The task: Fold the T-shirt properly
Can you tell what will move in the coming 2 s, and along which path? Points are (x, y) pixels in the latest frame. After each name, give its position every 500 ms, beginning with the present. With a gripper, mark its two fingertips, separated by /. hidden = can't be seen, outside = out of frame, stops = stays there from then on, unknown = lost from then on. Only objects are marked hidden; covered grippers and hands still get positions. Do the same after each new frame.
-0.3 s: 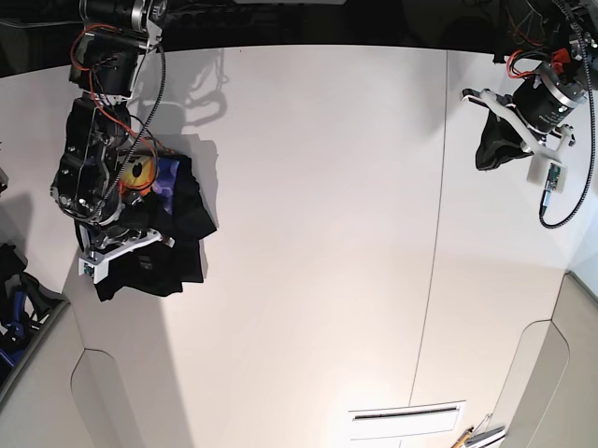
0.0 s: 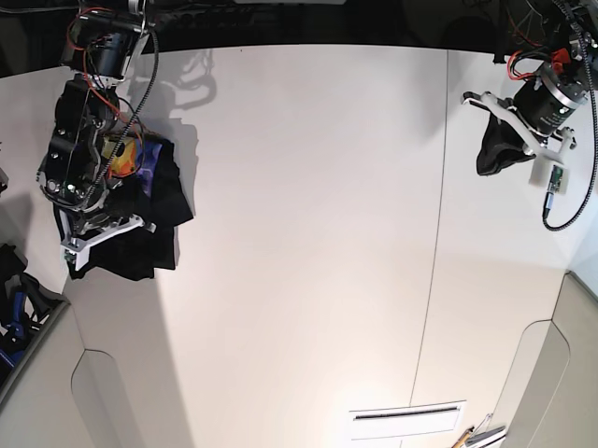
robot's left gripper: (472, 168)/(470, 168) (508, 192)/(507, 191) (550, 130)/(549, 130) outside outside
robot's right gripper: (116, 232)/(116, 232) (97, 277)/(97, 277) (120, 173)/(120, 173) outside outside

